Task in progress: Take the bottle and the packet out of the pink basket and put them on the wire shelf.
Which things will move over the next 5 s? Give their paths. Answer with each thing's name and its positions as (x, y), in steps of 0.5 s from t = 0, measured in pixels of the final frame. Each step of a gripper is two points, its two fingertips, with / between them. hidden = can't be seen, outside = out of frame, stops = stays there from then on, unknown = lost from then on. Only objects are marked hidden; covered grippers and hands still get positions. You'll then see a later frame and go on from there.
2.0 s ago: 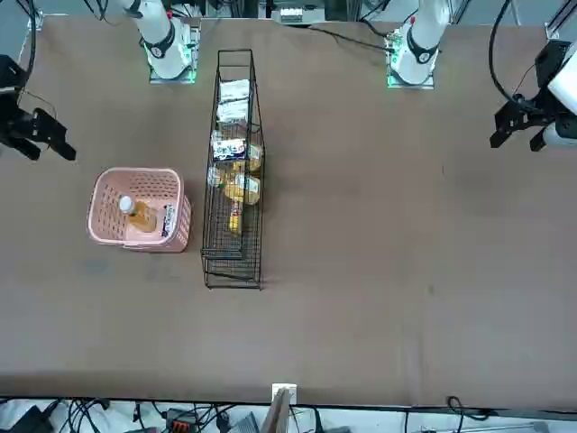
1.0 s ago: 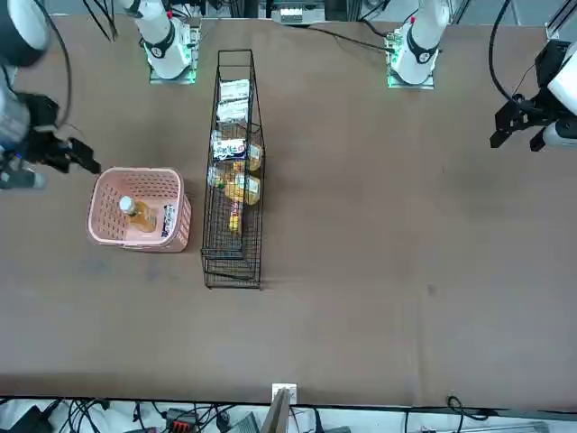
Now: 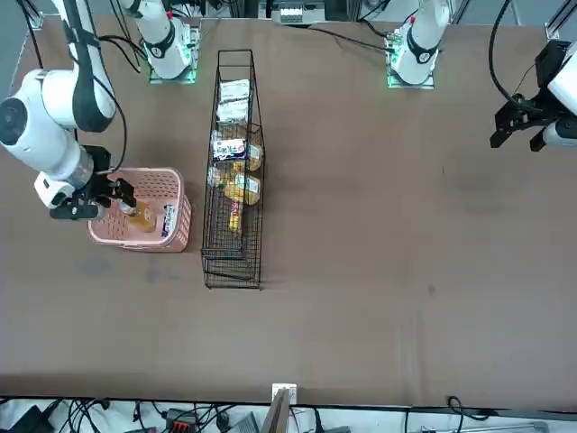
yellow drink bottle with white cap: (139, 214) (139, 215) (139, 215) (139, 216) (139, 216) (139, 216) (130, 216) (128, 211) (143, 212) (159, 220) (175, 227)
left gripper: (133, 202)/(112, 204) (136, 204)/(115, 207) (139, 206)/(118, 210) (141, 208)/(122, 212) (141, 209)/(123, 212) (140, 209)/(124, 213) (130, 206)/(113, 211) (125, 199)/(107, 207) (137, 200)/(120, 209) (151, 207)/(137, 217) (165, 215)/(155, 224)

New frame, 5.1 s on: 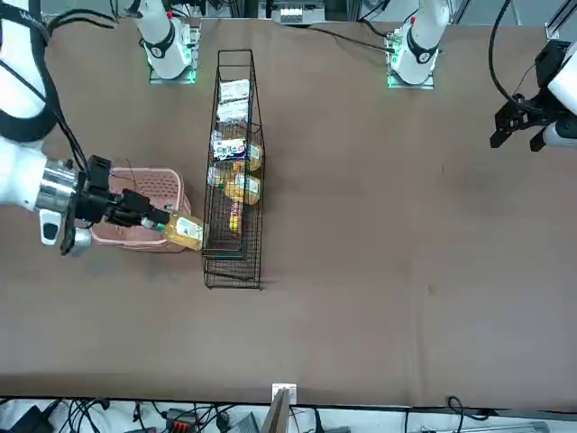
yellow drink bottle with white cap: (179, 229) (201, 227) (219, 220) (229, 216) (232, 216) stops
left gripper: (169, 216)/(160, 226) (188, 216)/(180, 225) (207, 211)/(200, 220) (219, 208)/(213, 216) (223, 208)/(216, 216) (224, 207)/(217, 215) (224, 206)/(218, 214) (225, 205)/(219, 214) (225, 205)/(219, 214) (225, 206)/(218, 216) (220, 210)/(210, 223)

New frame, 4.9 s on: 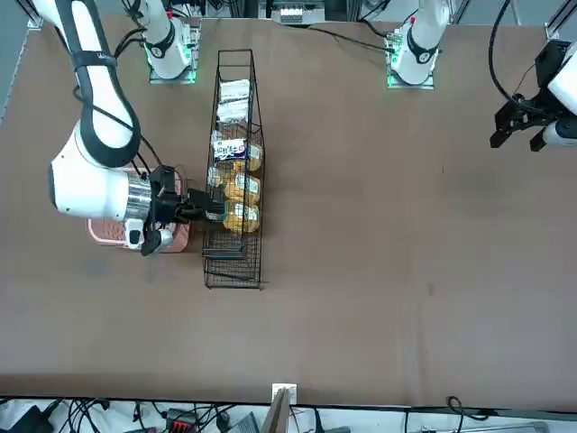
left gripper: (225, 207)/(215, 221) (205, 216)/(194, 228) (183, 222)/(169, 232) (159, 223)/(142, 236) (142, 219)/(121, 233) (138, 214)/(115, 223) (145, 211)/(121, 214) (158, 212)/(135, 213) (170, 212)/(149, 212) (173, 213)/(154, 213) (174, 213)/(156, 214)

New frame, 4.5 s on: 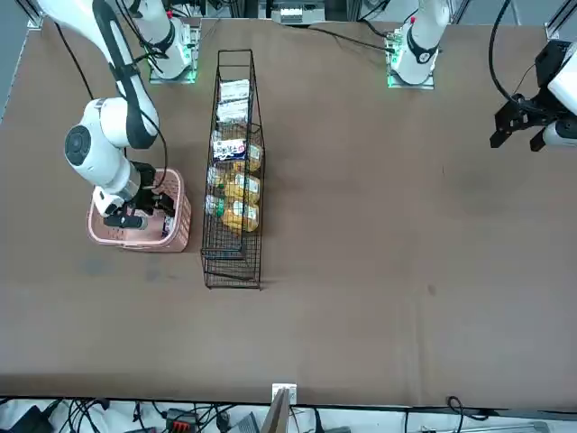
left gripper: (173, 213)/(154, 213) (174, 213)/(156, 214) (174, 214)/(158, 216) (174, 214)/(159, 216) (174, 215)/(160, 216) (174, 215)/(161, 217) (174, 216)/(162, 217) (172, 216)/(165, 217) (171, 216)/(164, 217) (169, 213)/(162, 214) (167, 209)/(158, 210)

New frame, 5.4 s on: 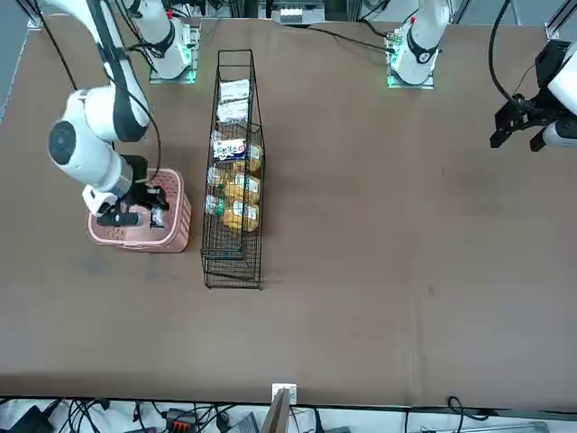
white and blue packet: (158, 214) (141, 202) (142, 188) (161, 171) (181, 159) (199, 160) (218, 161) (228, 173) (230, 178) (229, 188) (228, 190)
left gripper: (165, 207)/(156, 207) (149, 193)/(139, 194) (150, 179)/(138, 182) (168, 162)/(156, 171) (185, 150)/(173, 164) (199, 153)/(190, 169) (213, 155)/(206, 174) (222, 168)/(218, 188) (224, 174)/(221, 194) (222, 183)/(220, 204) (223, 177)/(219, 210)

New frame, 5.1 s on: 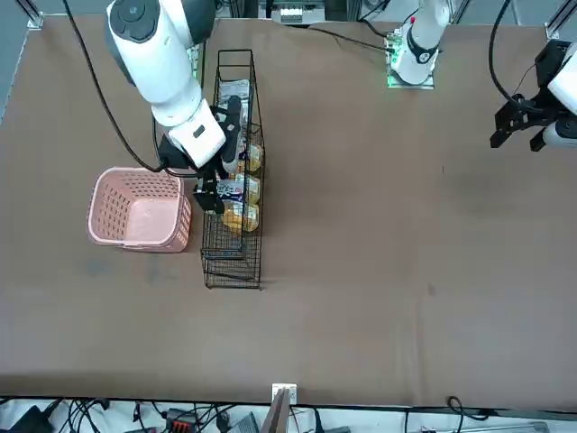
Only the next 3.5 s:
left gripper: (224, 176)/(219, 211) (215, 166)/(203, 208) (185, 154)/(166, 197) (131, 161)/(102, 199) (94, 164)/(56, 189) (77, 159)/(37, 168) (74, 148)/(36, 151) (75, 149)/(37, 149)

